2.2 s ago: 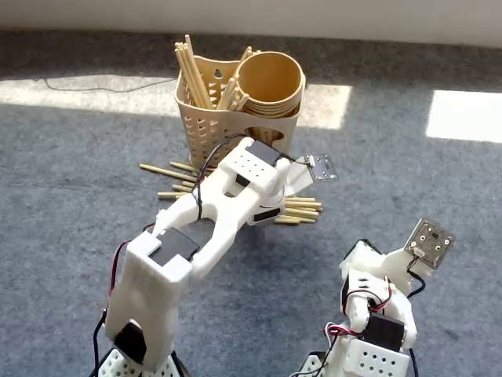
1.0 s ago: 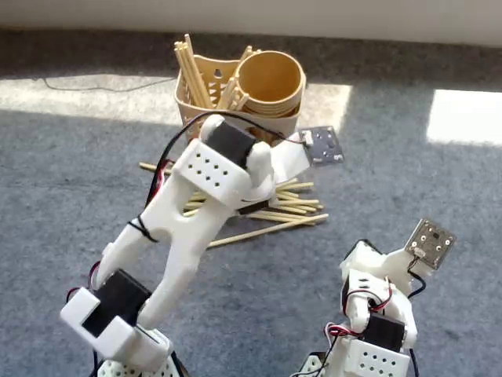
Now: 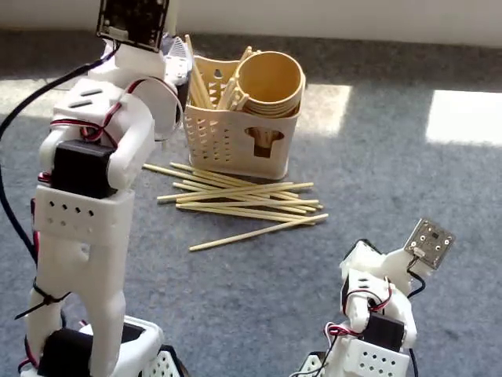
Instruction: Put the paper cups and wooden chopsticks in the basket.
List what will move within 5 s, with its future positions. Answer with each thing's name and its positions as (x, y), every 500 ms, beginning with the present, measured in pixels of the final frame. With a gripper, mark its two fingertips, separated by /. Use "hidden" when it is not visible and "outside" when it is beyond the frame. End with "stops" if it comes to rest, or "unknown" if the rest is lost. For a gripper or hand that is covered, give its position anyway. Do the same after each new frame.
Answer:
wooden chopstick: (174, 47) (188, 38) (201, 65) (212, 88) (220, 106) (220, 112) stops
left gripper: (170, 34)/(176, 35) (173, 0)/(179, 0) (174, 0)/(191, 0) (176, 37)/(200, 39) (186, 79)/(214, 85) (234, 147)/(248, 164) (245, 188)/(251, 210) (239, 193)/(245, 214) (245, 198)/(249, 218) (248, 212)/(250, 224) (258, 203)/(261, 218)

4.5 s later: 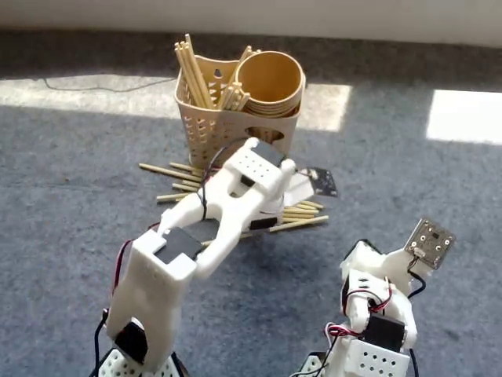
wooden chopstick: (246, 214) (246, 214) (246, 212) (245, 211) (245, 212) (245, 216) (246, 226) (245, 225) (245, 224) (240, 214) hidden
wooden chopstick: (245, 192) (245, 192) (245, 192) (245, 192) (245, 192) (246, 196) (250, 212) (250, 211) (248, 205) (247, 201) (247, 200)
left gripper: (248, 212)/(250, 224) (258, 203)/(261, 218) (257, 203)/(260, 219) (256, 206)/(258, 215) (252, 199)/(255, 212) (250, 194)/(254, 213) (260, 206)/(263, 223) (255, 210)/(259, 227) (251, 217)/(253, 226) (251, 209)/(252, 213) (246, 172)/(248, 176)

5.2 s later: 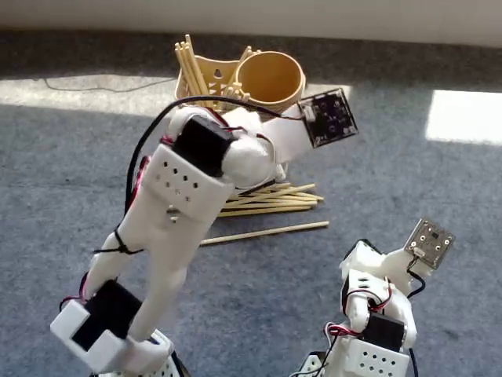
wooden chopstick: hidden (229, 60) (192, 43) (196, 69) (199, 85) stops
wooden chopstick: (259, 233) (259, 233) (259, 233) (259, 233) (259, 233) (259, 233) (259, 233) (259, 233) (259, 233) (259, 227) (258, 211)
left gripper: (242, 152)/(245, 156) (215, 54)/(220, 56) (179, 0)/(186, 1) (173, 16)/(189, 17) (176, 58)/(204, 61) (204, 110)/(225, 121) (231, 162)/(247, 181) (254, 209)/(263, 230) (258, 225)/(265, 241) (261, 219)/(266, 232) (262, 205)/(266, 213)

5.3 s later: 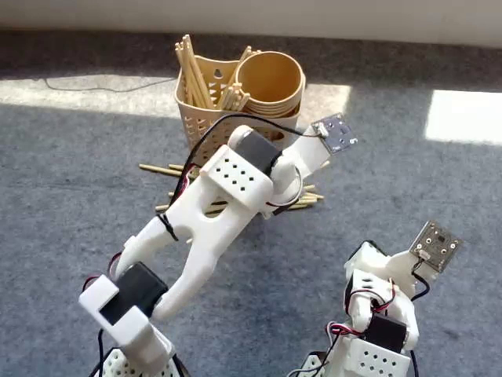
wooden chopstick: (258, 202) (226, 138) (195, 74) (193, 55) (211, 84) (218, 101) stops
left gripper: (263, 196)/(265, 201) (225, 117)/(229, 119) (188, 38)/(193, 37) (183, 11)/(189, 9) (190, 35)/(207, 36) (196, 60)/(222, 64) (220, 110)/(245, 119) (251, 180)/(266, 199) (255, 205)/(263, 226) (255, 202)/(262, 223) (255, 198)/(260, 219)

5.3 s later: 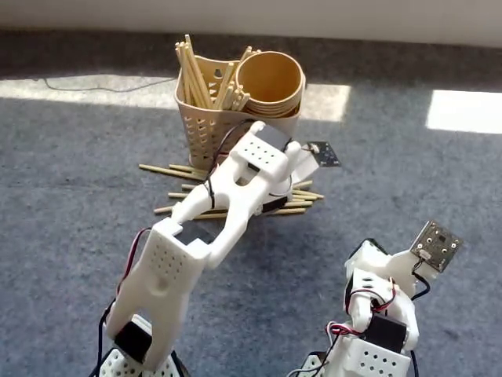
wooden chopstick: (246, 199) (246, 199) (246, 199) (255, 212) (254, 214) (249, 209) stops
wooden chopstick: (236, 214) (236, 214) (236, 214) (241, 208) stops
left gripper: (255, 196)/(260, 217) (257, 198)/(262, 218) (258, 200)/(263, 218) (265, 208)/(268, 217) (269, 199)/(271, 205) (263, 167)/(266, 172) (244, 117)/(249, 120) (220, 67)/(229, 68) (196, 17)/(209, 16) (194, 36)/(219, 38) (204, 63)/(235, 66)

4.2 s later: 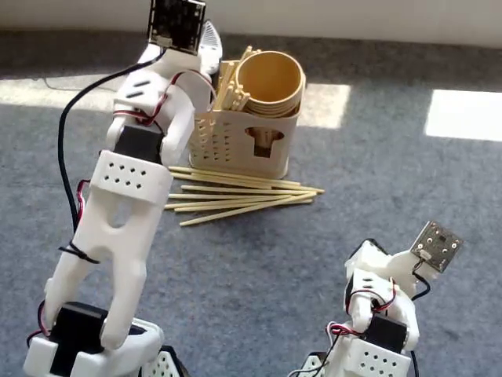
left gripper: (187, 20)/(209, 21) (198, 47)/(225, 49) (209, 81)/(239, 85) (226, 142)/(244, 155) (242, 204)/(249, 225) (255, 202)/(262, 221) (269, 200)/(274, 217) (272, 187)/(276, 201) (275, 175)/(278, 184) (278, 163)/(280, 168) (244, 83)/(252, 87)

